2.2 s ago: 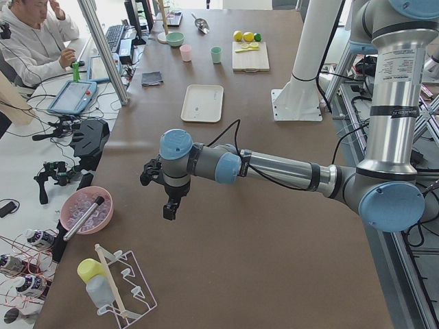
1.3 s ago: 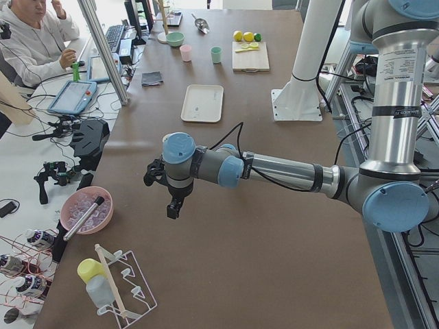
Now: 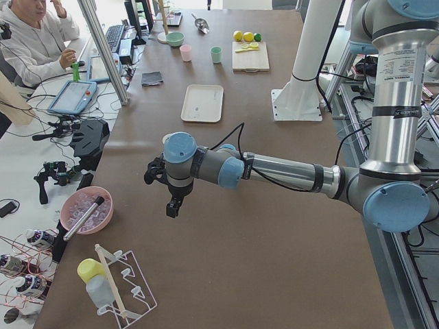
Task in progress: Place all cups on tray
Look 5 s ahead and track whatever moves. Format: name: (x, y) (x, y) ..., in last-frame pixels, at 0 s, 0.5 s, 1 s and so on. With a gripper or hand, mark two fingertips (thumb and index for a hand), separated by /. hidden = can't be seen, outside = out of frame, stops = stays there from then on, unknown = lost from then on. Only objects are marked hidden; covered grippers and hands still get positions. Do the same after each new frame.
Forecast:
green cup: (216, 55) (216, 55) (216, 55) (216, 55) (216, 55) (215, 55) (213, 55) (211, 55) (207, 65) (206, 78) (208, 83)
robot's left gripper: (175, 214)/(186, 193) (176, 215)/(186, 194) (176, 215)/(187, 194) (177, 212)/(187, 192) (176, 209)/(186, 188) (177, 209)/(186, 188) (177, 209)/(186, 188) (179, 197)/(185, 177) (195, 170)/(197, 153) (212, 161)/(213, 146) (222, 163)/(223, 149)
robot's right gripper: (208, 12)/(207, 7) (211, 15)/(210, 11) (214, 21)/(210, 18) (218, 34)/(213, 32) (217, 45)/(212, 42) (216, 51)/(211, 48) (214, 53)/(213, 52) (211, 53)/(211, 53) (204, 62)/(204, 62) (205, 76)/(205, 76) (207, 81)/(207, 81)

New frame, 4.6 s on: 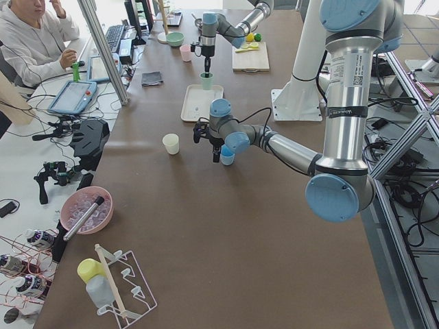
pink cup: (186, 53) (186, 53) (186, 53) (186, 53) (186, 53) (186, 53) (186, 53) (185, 54) (184, 56) (183, 57) (184, 62)
blue cup: (227, 155) (226, 152) (224, 147) (222, 141) (217, 130) (210, 115) (204, 102) (205, 104) stops
robot's left gripper: (215, 162)/(216, 147) (223, 163)/(224, 149) (225, 163)/(226, 152) (222, 151)/(222, 151) (212, 122)/(212, 121) (205, 107)/(205, 107) (204, 107)/(204, 106) (203, 108)/(204, 100) (176, 124)/(180, 111) (159, 150)/(164, 137) (164, 155)/(169, 143)
robot's right gripper: (206, 79)/(206, 78) (207, 81)/(207, 81) (208, 83)/(208, 83) (205, 83)/(206, 79) (199, 60)/(200, 55) (189, 47)/(190, 41) (184, 47)/(186, 41) (184, 49)/(186, 43) (187, 51)/(188, 49) (184, 55)/(184, 54) (187, 65)/(187, 65)

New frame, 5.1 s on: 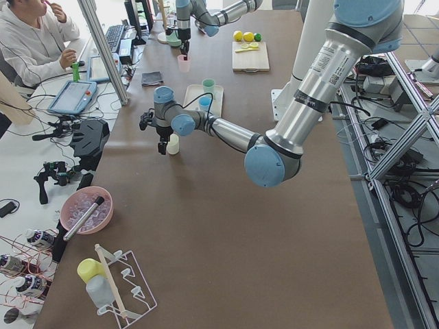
pink cup: (184, 63) hidden hidden hidden hidden (197, 86) stops
cream cup: (171, 144) (176, 128) (181, 112) (186, 104) (191, 105) stops
hand on the left: (51, 8)/(45, 1) (54, 9)/(50, 3) (57, 10)/(56, 5) (59, 11)/(58, 6) (58, 11)/(59, 7) (58, 10)/(62, 9) (51, 14)/(53, 14) (40, 19)/(39, 20) (35, 22)/(31, 23) (36, 18)/(34, 16) (38, 16)/(36, 9)
robot's left gripper: (165, 155)/(169, 143) (169, 143)/(169, 142) (175, 117)/(175, 116) (188, 104)/(188, 104) (181, 117)/(182, 105) (163, 161)/(170, 146) (156, 204)/(166, 185) (161, 223)/(170, 201) (167, 227)/(176, 204) (172, 224)/(181, 202) (173, 221)/(183, 200)
robot's right gripper: (188, 67)/(188, 67) (196, 80)/(196, 79) (196, 82)/(197, 79) (188, 68)/(191, 63) (190, 52)/(192, 47) (199, 37)/(200, 33) (205, 29)/(204, 24) (209, 23)/(208, 18) stops

